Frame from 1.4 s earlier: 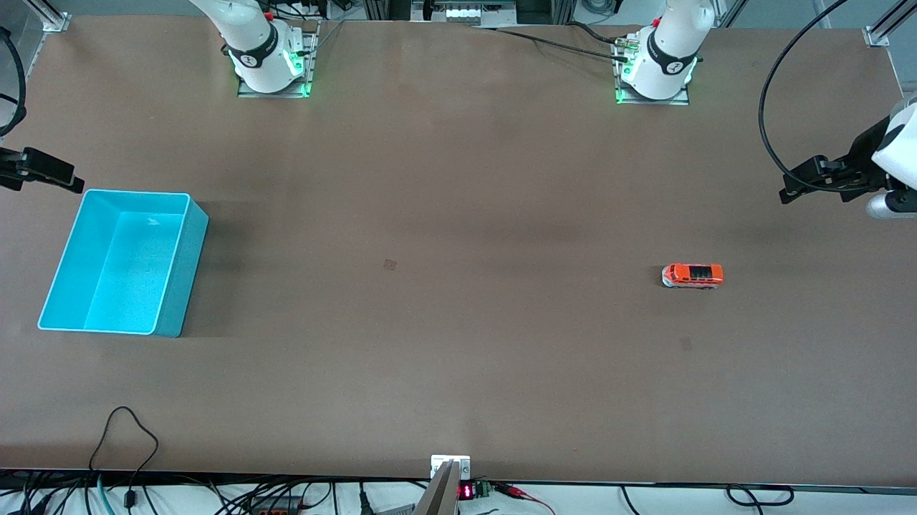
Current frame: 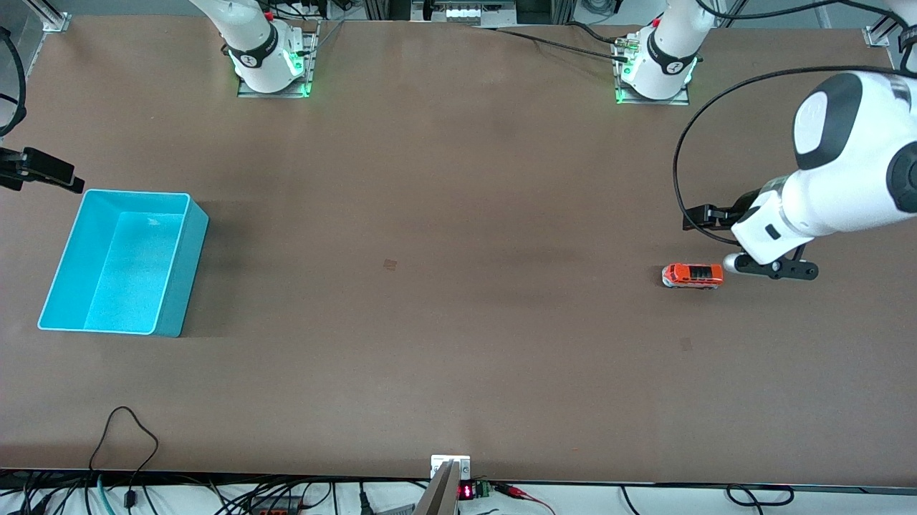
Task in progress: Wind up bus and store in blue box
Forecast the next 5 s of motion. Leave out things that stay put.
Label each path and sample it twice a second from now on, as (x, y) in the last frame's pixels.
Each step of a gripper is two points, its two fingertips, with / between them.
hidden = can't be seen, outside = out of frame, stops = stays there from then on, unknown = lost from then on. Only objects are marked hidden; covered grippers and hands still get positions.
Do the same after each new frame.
robot's left gripper: (686, 224)/(732, 230) (686, 235)/(724, 251) (702, 241)/(723, 275) (704, 255)/(712, 294) (704, 258)/(710, 296) (700, 254)/(705, 291) (696, 253)/(702, 289) (695, 256)/(700, 292) (692, 263)/(697, 293) stops

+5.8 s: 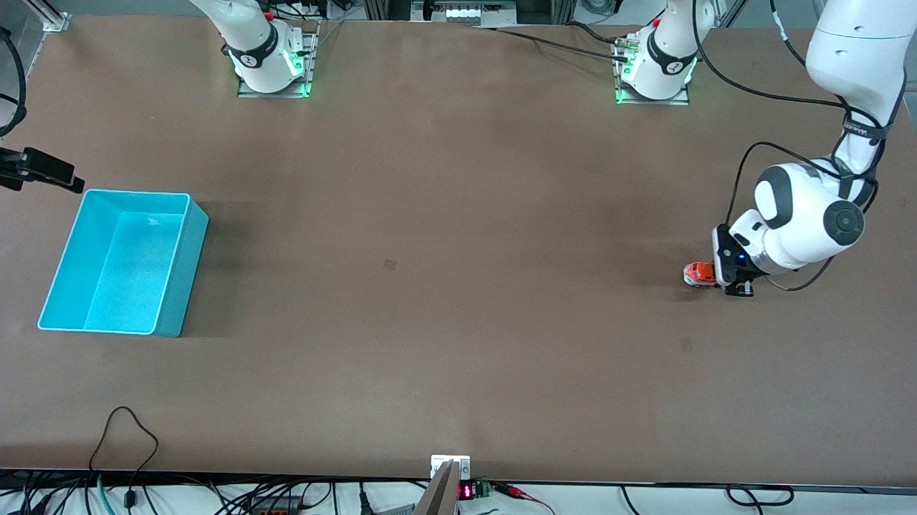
orange toy bus: (714, 273) (749, 275) (769, 273) (759, 270) (696, 273) (582, 277) (427, 283) (270, 290) (219, 293) stops
robot's left gripper: (714, 265)/(717, 285) (749, 266)/(752, 286) (769, 264)/(774, 284) (765, 247)/(770, 283) (773, 241)/(775, 281) (737, 252)/(737, 293) (702, 263)/(717, 306) (695, 283)/(732, 320) (716, 289)/(764, 312) (762, 268)/(814, 269) (786, 230)/(840, 229)

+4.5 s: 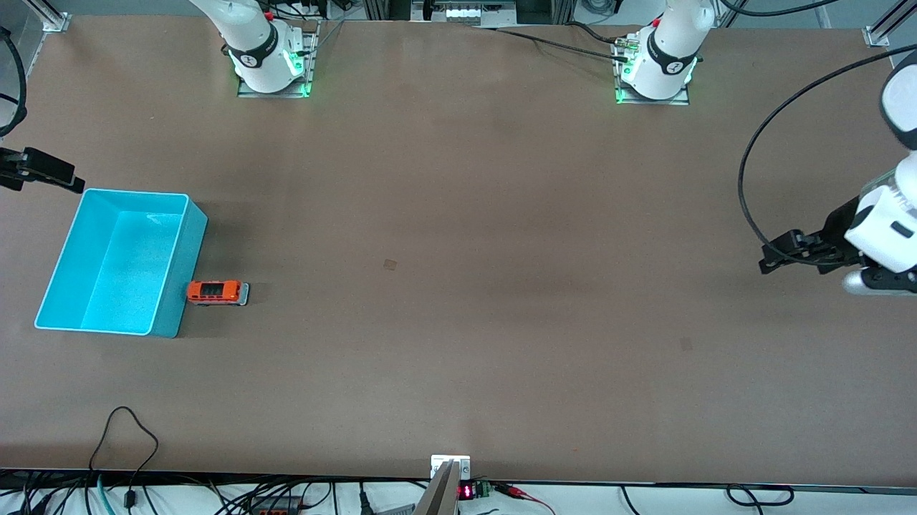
robot's left gripper: (763, 267)/(815, 268) (786, 230)/(840, 229) (779, 221)/(832, 220) (777, 216)/(829, 214) (778, 214)/(831, 212) (780, 213)/(833, 211) (781, 213)/(834, 211) (781, 213)/(834, 211) (783, 216)/(836, 214) (783, 217)/(836, 214) (787, 223)/(840, 221)
robot's right gripper: (25, 184)/(80, 187) (25, 184)/(80, 187) (25, 185)/(81, 188) (26, 198)/(81, 202) (70, 229)/(124, 228) (114, 263)/(163, 262) (139, 288)/(185, 279) (154, 301)/(197, 287) (160, 300)/(199, 280) (176, 303)/(208, 275) (198, 304)/(224, 272)

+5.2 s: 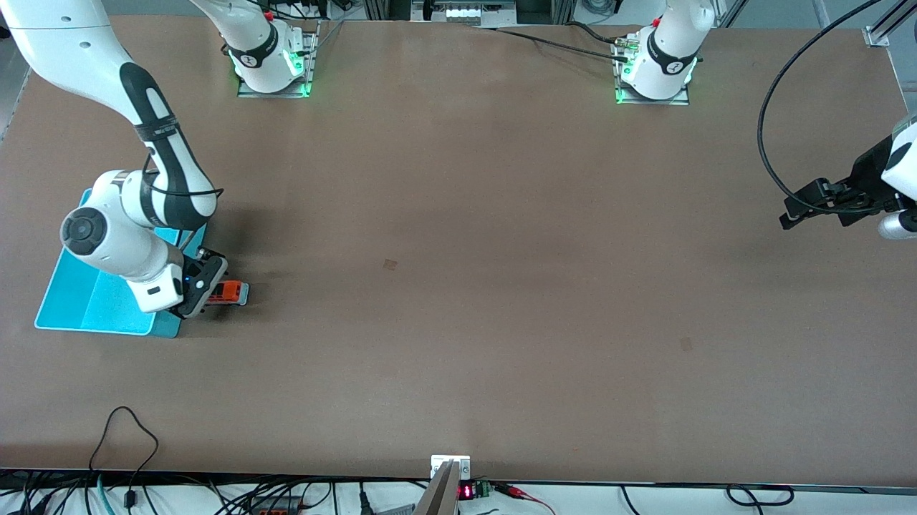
orange toy bus: (218, 293) (218, 293) (221, 295) (231, 304) (210, 297) (165, 275) (120, 252) (127, 252) (134, 253) (140, 252) (142, 250)
robot's left gripper: (785, 223)/(838, 221) (774, 221)/(828, 220) (773, 214)/(827, 214) (772, 210)/(828, 210) (771, 210)/(826, 210) (773, 210)/(828, 210) (764, 201)/(818, 201) stops
robot's right gripper: (202, 308)/(224, 274) (209, 307)/(227, 272) (215, 304)/(225, 283) (224, 318)/(244, 301) (198, 296)/(222, 289) (130, 268)/(155, 268) (109, 251)/(134, 254) (130, 249)/(152, 252) (130, 249)/(152, 252) (110, 253)/(147, 257) (56, 235)/(105, 238)

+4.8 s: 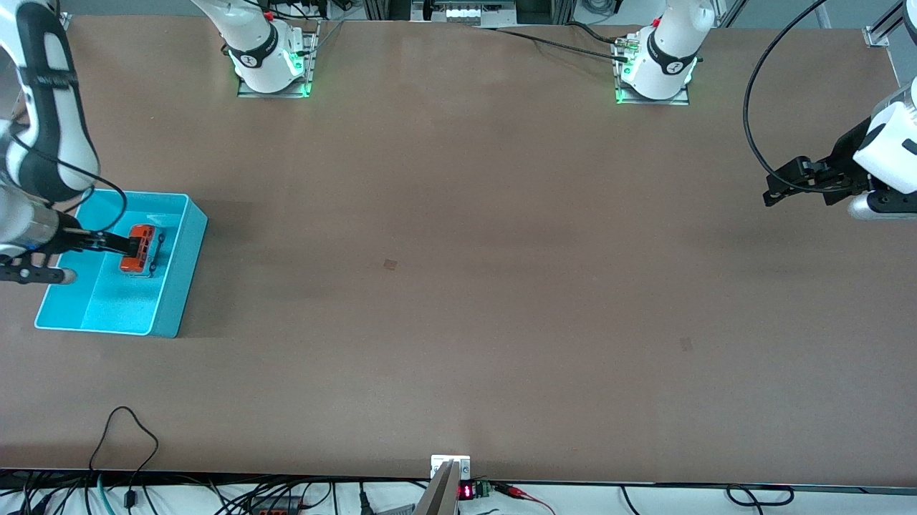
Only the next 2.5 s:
robot's right gripper: (86, 246)/(130, 249) (31, 212)/(87, 213) (34, 187)/(95, 183) (53, 192)/(111, 187) (55, 193)/(114, 188) (73, 191)/(130, 189)

